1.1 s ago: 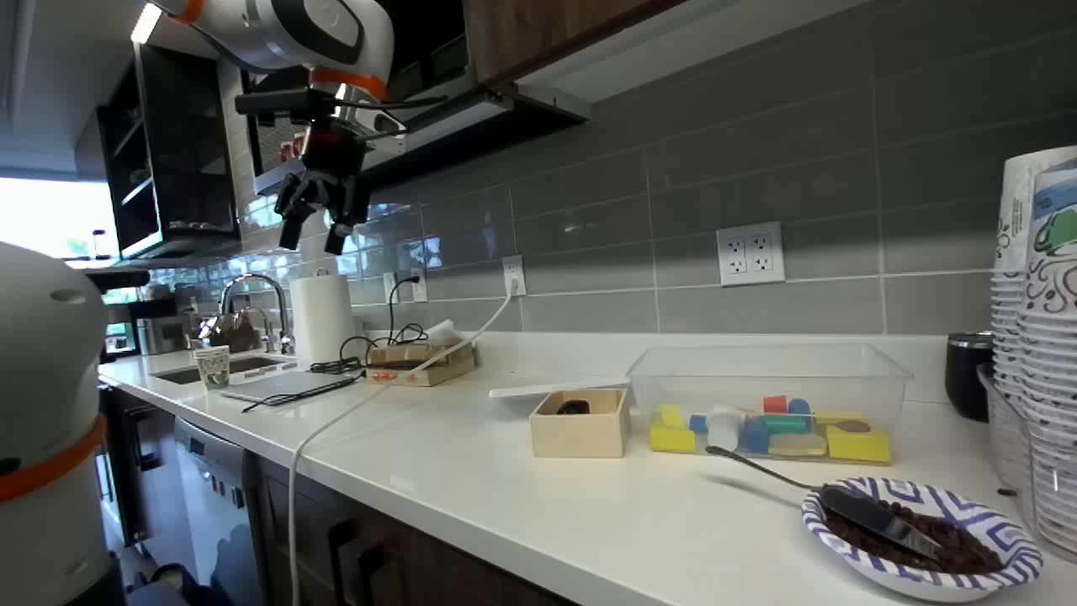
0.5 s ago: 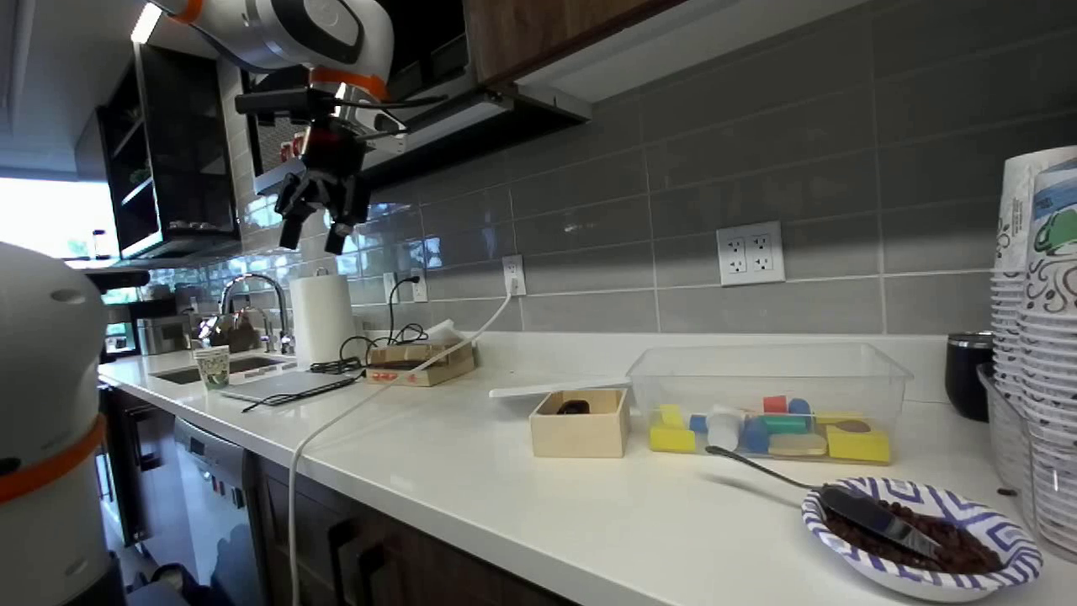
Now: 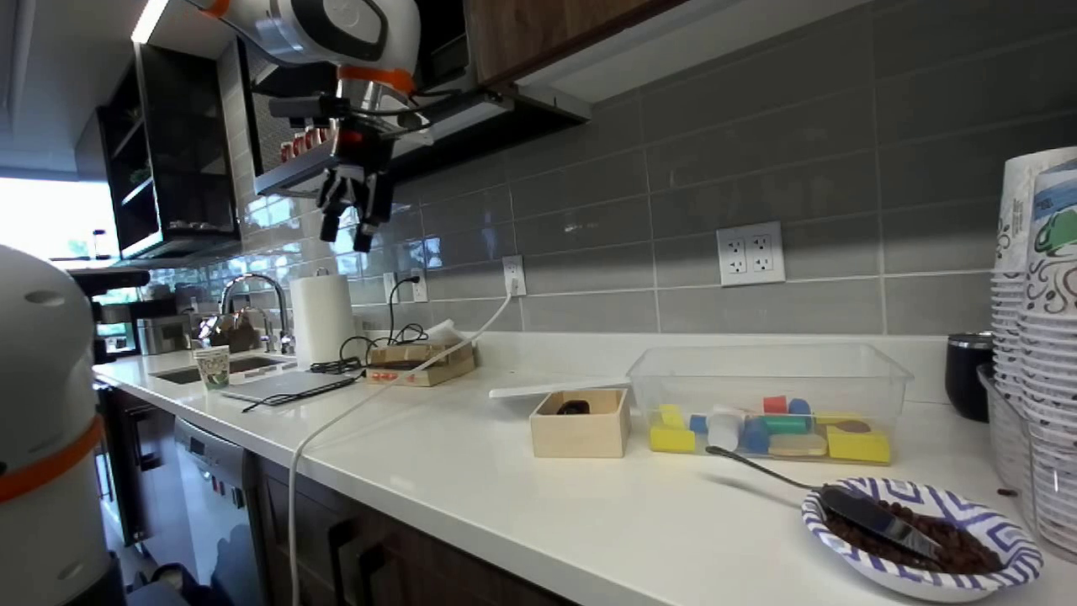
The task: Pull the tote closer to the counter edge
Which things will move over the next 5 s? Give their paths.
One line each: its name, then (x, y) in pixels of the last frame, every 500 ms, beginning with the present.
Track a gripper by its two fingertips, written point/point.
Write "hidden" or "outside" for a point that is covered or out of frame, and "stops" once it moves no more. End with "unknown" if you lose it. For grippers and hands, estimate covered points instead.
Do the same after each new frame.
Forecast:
gripper: (361, 252)/(330, 243) (438, 252)/(420, 239) (514, 262)/(506, 244) (578, 285)/(582, 261) (622, 313)/(636, 288) (671, 333)/(686, 311) (692, 375)/(707, 355) (694, 402)/(711, 382) (679, 419)/(702, 403) (664, 426)/(691, 412) (643, 434)/(674, 421)

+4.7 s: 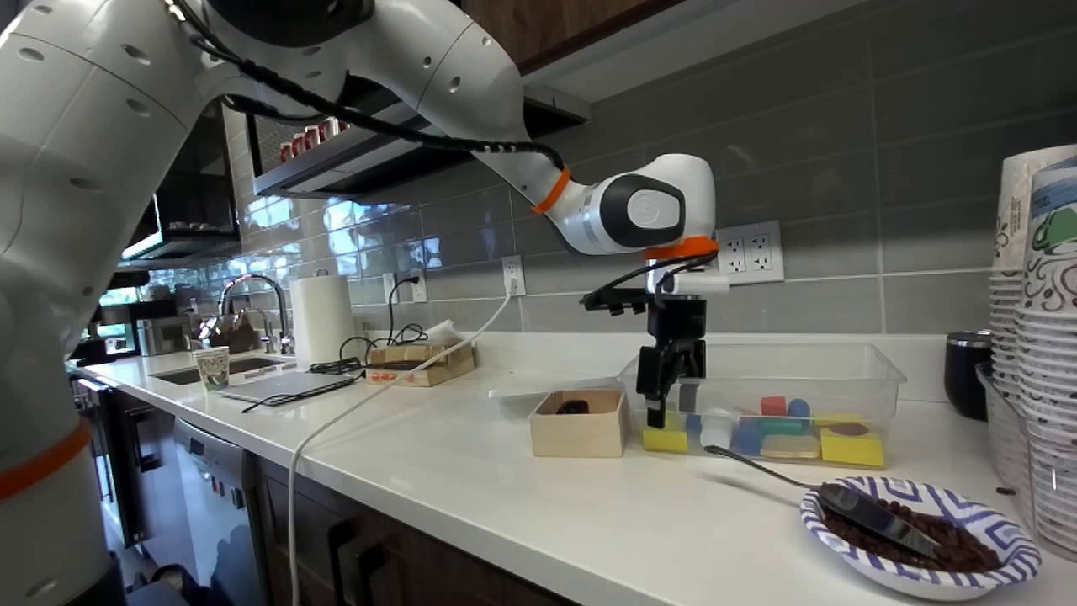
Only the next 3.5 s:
clear plastic tote with toy blocks: (761, 404) (745, 408) (741, 409) (739, 410) (731, 414) (717, 420) stops
small wooden box: (579, 423) (575, 423) (573, 423) (571, 423) (563, 423) (550, 424) stops
gripper: (658, 428)/(686, 414) (635, 435)/(669, 422) (610, 424)/(647, 413) (582, 429)/(623, 421) (554, 432)/(601, 428) (526, 436)/(578, 434) (526, 422)/(581, 419) (544, 350)/(598, 342)

